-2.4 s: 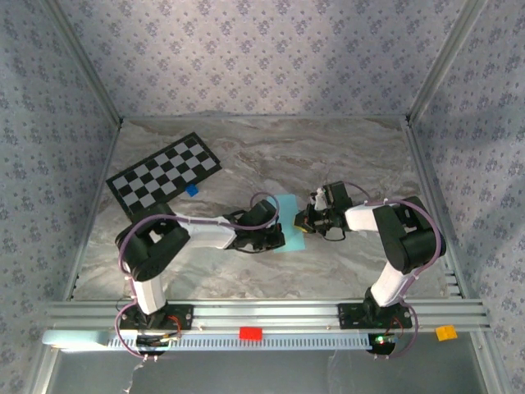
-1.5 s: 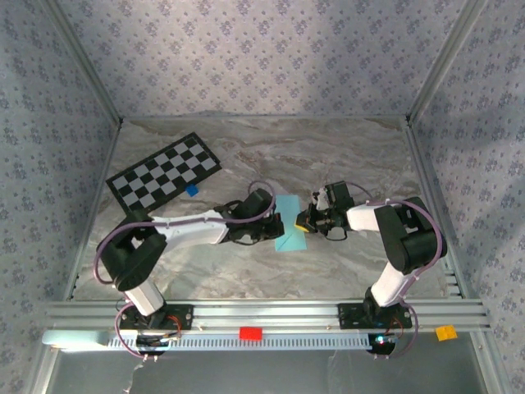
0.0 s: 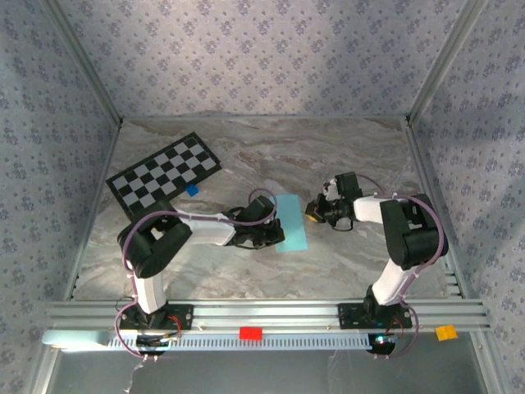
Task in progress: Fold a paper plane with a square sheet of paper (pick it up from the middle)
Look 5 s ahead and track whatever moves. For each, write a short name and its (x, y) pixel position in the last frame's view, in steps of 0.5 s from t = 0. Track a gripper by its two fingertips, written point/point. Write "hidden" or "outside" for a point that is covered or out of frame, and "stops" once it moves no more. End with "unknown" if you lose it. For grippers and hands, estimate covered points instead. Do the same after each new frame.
light blue paper sheet: (288, 222) (287, 224) (287, 226) (286, 225) (285, 224) (285, 224) (285, 225) (285, 225) (286, 225) (293, 220) (308, 213)
robot's left gripper: (282, 239)/(282, 239) (284, 229)/(285, 228) (279, 230)/(279, 230) (277, 232)/(277, 232) (277, 232)/(277, 232) (277, 232)/(277, 232) (277, 232)/(277, 232) (277, 232)/(277, 232) (278, 231)/(278, 231) (269, 221)/(276, 220) (245, 213)/(256, 211)
robot's right gripper: (304, 214)/(304, 214) (305, 224)/(307, 225) (301, 233)/(304, 234) (300, 243)/(306, 246) (297, 244)/(304, 247) (289, 233)/(298, 238) (288, 222)/(296, 227) (290, 222)/(294, 225) (293, 219)/(294, 220) (299, 217)/(300, 217) (314, 208)/(314, 208)

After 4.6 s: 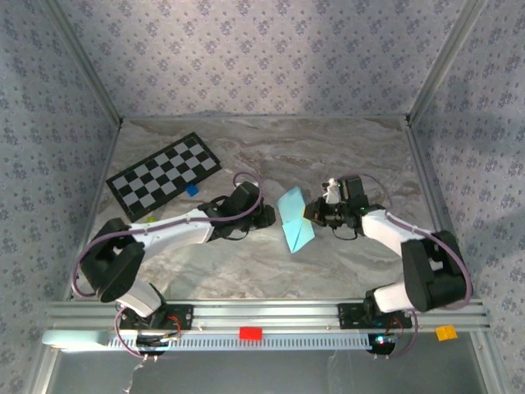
light blue paper sheet: (294, 219) (311, 211) (322, 211) (325, 220) (311, 227) (295, 231) stops
robot's left gripper: (265, 218)/(272, 216) (243, 213)/(253, 210) (232, 213)/(245, 210) (221, 218)/(235, 213) (211, 218)/(225, 211) (217, 223)/(232, 216) (241, 223)/(254, 218) (251, 226)/(264, 221) (266, 229)/(275, 225) (272, 233)/(280, 229) (275, 233)/(281, 231)
robot's right gripper: (302, 215)/(303, 215) (315, 207)/(315, 207) (327, 207)/(327, 207) (332, 210)/(333, 209) (290, 230)/(293, 228) (284, 219)/(292, 219) (301, 226)/(303, 226) (299, 237)/(300, 237) stops

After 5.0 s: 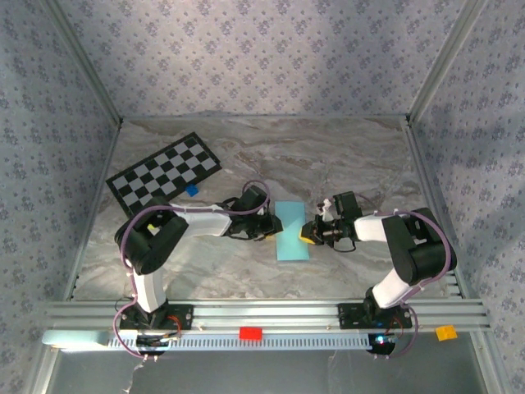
light blue paper sheet: (291, 231) (291, 231) (289, 232) (283, 230) (282, 230) (281, 230) (280, 228) stops
robot's left gripper: (275, 233)/(281, 231) (277, 233)/(280, 232) (276, 231)/(276, 231) (270, 229)/(270, 229) (270, 230)/(270, 230) (268, 229)/(268, 229) stops
robot's right gripper: (299, 236)/(300, 237) (299, 236)/(300, 237) (298, 233)/(303, 236) (307, 221)/(317, 226) (316, 224)/(326, 231) (315, 208)/(328, 212) (317, 216)/(326, 220) (295, 235)/(307, 229) (288, 245)/(298, 234) (276, 257)/(286, 242) (270, 257)/(281, 240)

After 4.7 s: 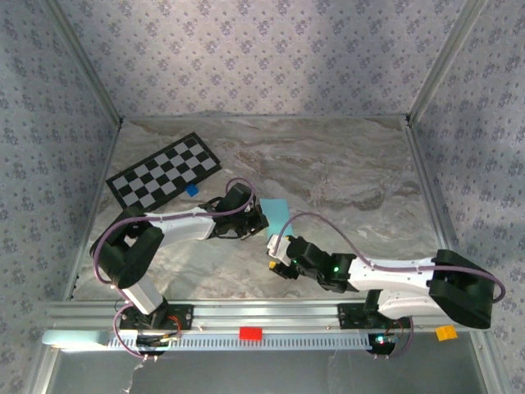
robot's left gripper: (267, 226)/(267, 226) (266, 226)/(266, 226) (266, 225)/(266, 225) (266, 225)/(266, 225) (266, 225)/(266, 225) (266, 225)/(266, 225) (266, 225)/(266, 225) (266, 225)/(266, 225) (266, 225)/(266, 225) (259, 226)/(264, 222) (245, 219)/(254, 214)
robot's right gripper: (272, 261)/(282, 244) (270, 257)/(280, 240) (274, 262)/(282, 243) (271, 256)/(278, 242) (272, 250)/(277, 242) (271, 256)/(279, 243) (269, 257)/(277, 243) (271, 249)/(275, 243) (275, 244)/(275, 244) stops

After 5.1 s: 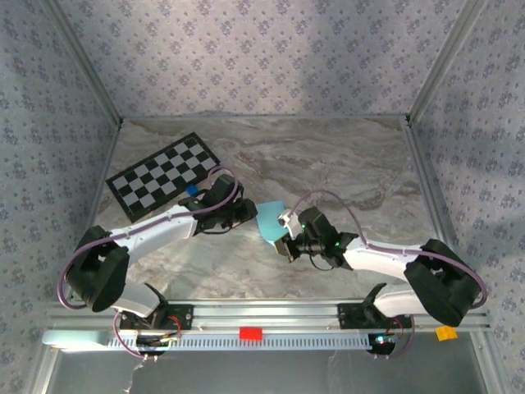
robot's left gripper: (246, 217)/(254, 212) (253, 211)/(259, 207) (267, 205)/(269, 204) (269, 217)/(271, 216) stops
robot's right gripper: (275, 244)/(275, 244) (273, 246)/(273, 246) (271, 243)/(271, 243) (271, 244)/(271, 244) (278, 238)/(278, 238) stops

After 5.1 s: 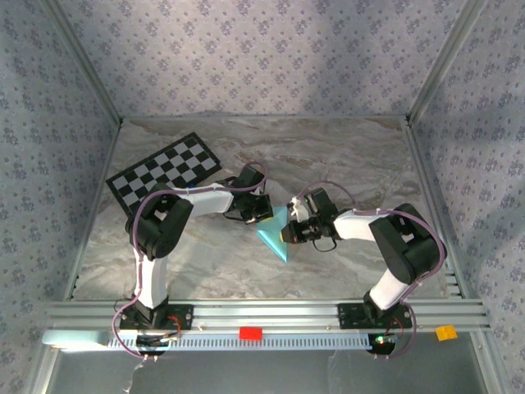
robot's left gripper: (270, 218)/(271, 217) (270, 218)/(271, 217) (270, 218)/(271, 217) (269, 218)/(271, 217) (268, 206)/(273, 204) (270, 228)/(271, 228) (276, 232)/(276, 232) (275, 235)/(275, 235) (274, 238)/(274, 238) stops

